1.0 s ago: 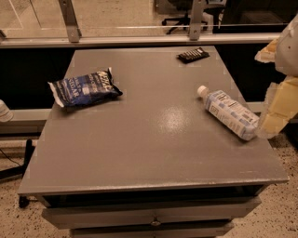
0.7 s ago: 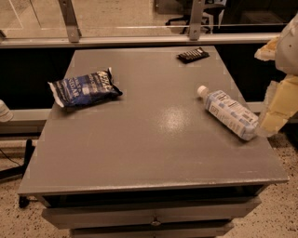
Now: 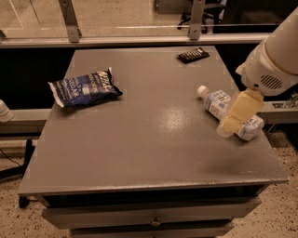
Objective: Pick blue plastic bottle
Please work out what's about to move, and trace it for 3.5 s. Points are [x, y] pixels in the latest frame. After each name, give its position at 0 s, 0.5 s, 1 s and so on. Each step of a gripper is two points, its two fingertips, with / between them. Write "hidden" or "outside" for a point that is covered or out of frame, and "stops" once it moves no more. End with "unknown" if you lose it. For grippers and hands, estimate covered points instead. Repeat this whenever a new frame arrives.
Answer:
blue-labelled plastic bottle: [231, 114] [231, 114] [231, 114] [231, 115] [231, 115] [223, 112] [211, 95] [202, 80]
robot gripper: [222, 133]/[238, 74] [207, 127]/[228, 86] [203, 127]/[223, 92] [203, 125]/[222, 96] [205, 119]/[217, 99] [199, 112]/[209, 94] [188, 91]/[197, 75] [179, 74]/[188, 58]

